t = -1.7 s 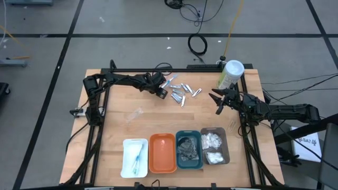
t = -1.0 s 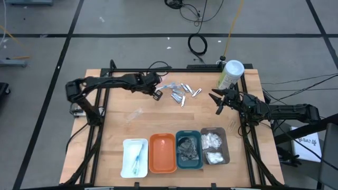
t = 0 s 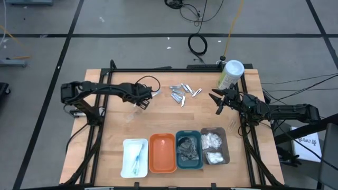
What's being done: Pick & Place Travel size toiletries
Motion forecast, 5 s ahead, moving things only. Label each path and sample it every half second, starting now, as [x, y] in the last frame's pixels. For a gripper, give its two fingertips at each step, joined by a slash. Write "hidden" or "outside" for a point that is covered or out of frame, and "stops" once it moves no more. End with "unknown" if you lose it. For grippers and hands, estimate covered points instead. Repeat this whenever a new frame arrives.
red and white toothbrush: [143, 99] [143, 99] [142, 99] [140, 101] [139, 115] [144, 140] [139, 153] [140, 159] stops
robot's left gripper: [133, 97]/[138, 100] [136, 95]/[141, 98] [138, 98]/[142, 100] [136, 95]/[137, 95] [143, 115]/[143, 115] [145, 142]/[145, 143] [142, 154]/[142, 155] [141, 160]/[143, 163] [140, 141]/[141, 147] [145, 99]/[150, 105] [144, 93]/[149, 99]

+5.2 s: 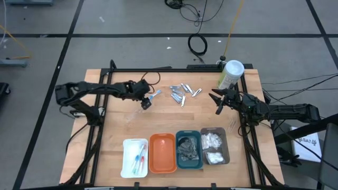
blue and white toothbrush: [151, 97] [152, 96] [149, 95] [139, 115] [137, 142] [140, 156] [142, 159] stops
robot's left gripper: [144, 93]/[148, 100] [143, 96]/[147, 102] [143, 100]/[143, 101] [135, 120]/[135, 120] [135, 156]/[136, 156] [138, 161]/[141, 163] [141, 151]/[145, 157] [136, 106]/[142, 115] [155, 91]/[157, 100] [150, 79]/[153, 86] [149, 76]/[152, 83]
robot's right gripper: [209, 93]/[211, 89] [209, 93]/[211, 89] [208, 94]/[210, 91] [207, 94]/[209, 91] [208, 93]/[210, 90] [208, 92]/[210, 88] [208, 93]/[210, 89] [206, 95]/[208, 91] [197, 90]/[199, 85] [196, 94]/[197, 89] [202, 97]/[202, 93]

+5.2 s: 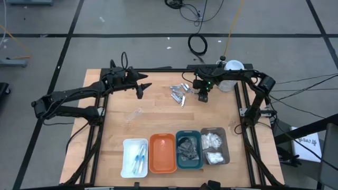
silver nail clipper: [197, 92] [190, 94] [183, 96] [176, 98] [176, 98] [169, 115] [162, 132] [159, 144] [155, 156] stops
robot's left gripper: [149, 76]/[152, 83] [146, 73]/[150, 79] [160, 83]/[162, 90] [176, 91]/[176, 100] [179, 93]/[179, 102] [178, 100]/[178, 102] [164, 131]/[164, 132] [161, 146]/[161, 149] [164, 137]/[162, 144] [161, 101]/[161, 108] [159, 89]/[160, 95]
robot's right gripper: [203, 98]/[203, 94] [202, 98]/[202, 97] [183, 93]/[183, 91] [177, 99]/[177, 97] [177, 100]/[177, 98] [177, 101]/[177, 98] [177, 102]/[177, 94] [177, 102]/[177, 94] [177, 99]/[178, 92] [186, 86]/[190, 81] [185, 86]/[188, 82]

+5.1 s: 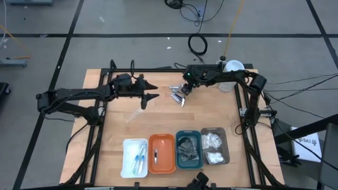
silver nail clipper: hidden [194, 89] [194, 89] hidden [178, 96] [176, 97] [176, 98] [177, 99] [179, 101] [176, 109] [161, 136]
robot's left gripper: [159, 88]/[159, 94] [157, 87]/[158, 93] [156, 87]/[158, 93] [159, 90]/[160, 96] [170, 93]/[171, 100] [177, 97]/[178, 104] [183, 97]/[183, 105] [183, 100]/[183, 102] [183, 101]/[183, 103] [179, 107]/[179, 108] [160, 140]/[159, 141]
robot's right gripper: [185, 87]/[188, 83] [191, 89]/[193, 86] [192, 90]/[193, 88] [183, 85]/[183, 84] [176, 96]/[176, 94] [177, 98]/[176, 96] [177, 99]/[176, 97] [177, 99]/[176, 98] [181, 102]/[180, 94] [202, 95]/[204, 87] [205, 95]/[208, 88]

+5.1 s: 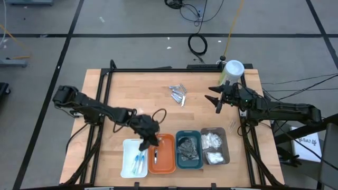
silver nail clipper: [183, 88] [183, 88] [183, 88] [183, 88] [183, 88] [183, 88] [182, 88] [179, 88] [176, 91] [180, 99] [179, 100]
robot's left gripper: [159, 144]/[159, 145] [163, 148]/[162, 151] [164, 143]/[162, 150] [162, 113]/[160, 122] [159, 94]/[159, 102] [157, 92]/[157, 99] [156, 90]/[157, 97] [156, 91]/[158, 98] [158, 92]/[159, 99] [166, 91]/[167, 100] [180, 93]/[181, 102]
robot's right gripper: [205, 95]/[208, 88] [205, 97]/[207, 90] [205, 97]/[207, 90] [199, 95]/[202, 89] [182, 90]/[186, 84] [183, 92]/[187, 88] [184, 91]/[185, 90] [181, 85]/[181, 84] [178, 94]/[178, 93] [180, 99]/[180, 98] [180, 101]/[180, 99]

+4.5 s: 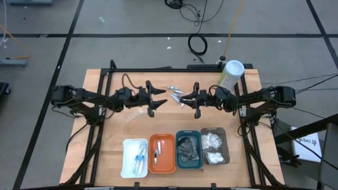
silver nail clipper: [180, 99] [179, 100] [179, 100] [178, 105] [169, 125] [164, 143] hidden hidden [159, 157] stops
robot's left gripper: [166, 91]/[167, 100] [180, 93]/[181, 102] [183, 99]/[183, 103] [180, 100]/[180, 101] [171, 126]/[171, 126] [166, 149]/[166, 150] [165, 148]/[165, 152] [166, 146]/[163, 154] [159, 111]/[160, 121] [157, 103]/[160, 111] [157, 102]/[160, 110]
robot's right gripper: [180, 99]/[180, 98] [180, 101]/[180, 99] [180, 102]/[180, 100] [181, 104]/[181, 100] [196, 101]/[197, 93] [196, 100]/[197, 93] [196, 101]/[196, 94] [195, 99]/[196, 92] [184, 99]/[188, 94] [183, 99]/[186, 95] [189, 98]/[193, 94]

